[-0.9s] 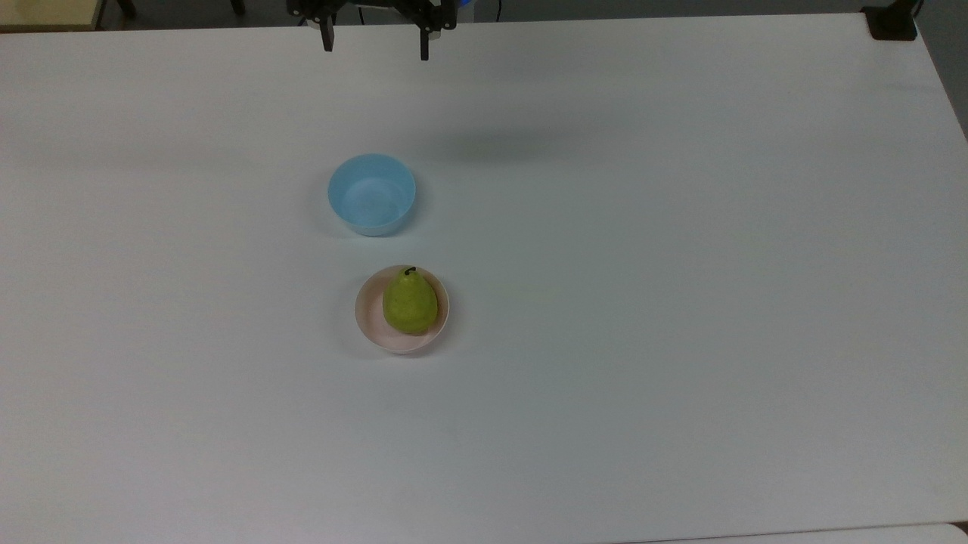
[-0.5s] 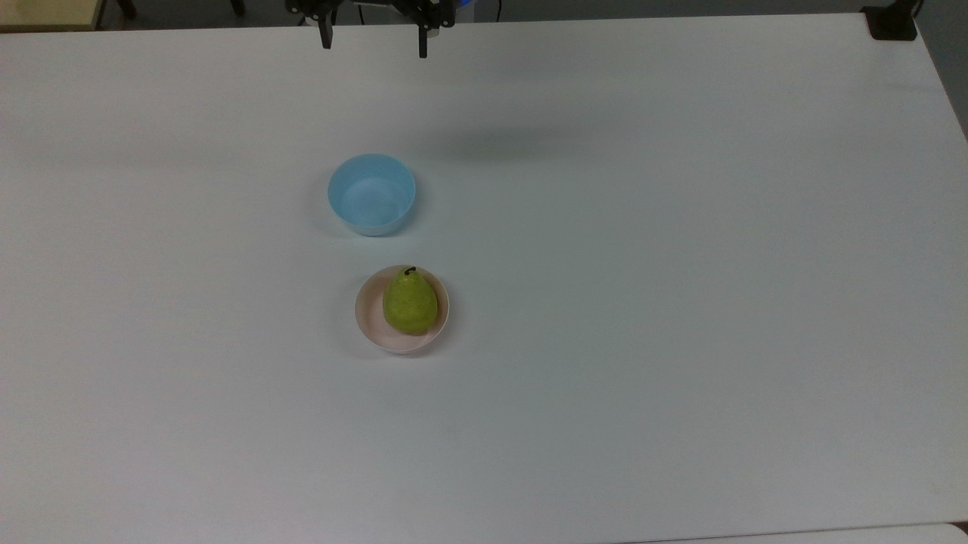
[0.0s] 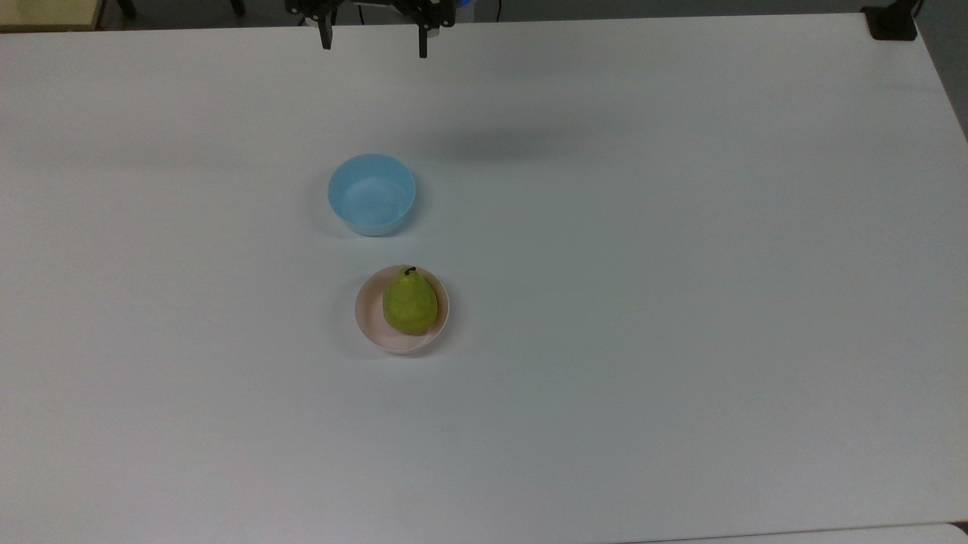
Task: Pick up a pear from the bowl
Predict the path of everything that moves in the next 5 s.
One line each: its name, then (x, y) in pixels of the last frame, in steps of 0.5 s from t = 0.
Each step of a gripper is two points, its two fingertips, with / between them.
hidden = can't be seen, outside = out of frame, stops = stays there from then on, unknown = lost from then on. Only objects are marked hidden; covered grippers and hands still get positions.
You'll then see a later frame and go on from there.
green pear: (410, 302) (410, 302) (410, 302) (410, 302) (410, 302) (407, 304) (407, 306) (387, 285) (341, 271) (272, 289) (265, 315)
gripper: (332, 46)/(418, 53) (345, 123)/(426, 126) (356, 209)/(433, 211) (368, 271)/(438, 271) (376, 292)/(435, 292) (379, 307)/(432, 307) (383, 311)/(428, 311) (377, 295)/(424, 295) (316, 266)/(365, 270) (241, 287)/(290, 293) (240, 318)/(286, 323)

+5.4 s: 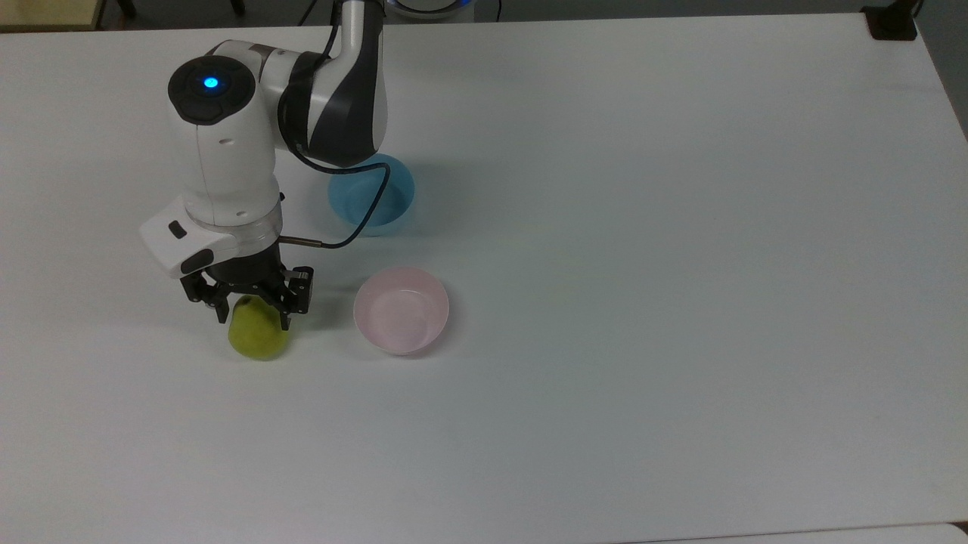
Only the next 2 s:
gripper: (231, 321)/(283, 327) (208, 313)/(283, 322) (262, 236)/(344, 244) (319, 134)/(401, 147) (335, 53)/(418, 64)

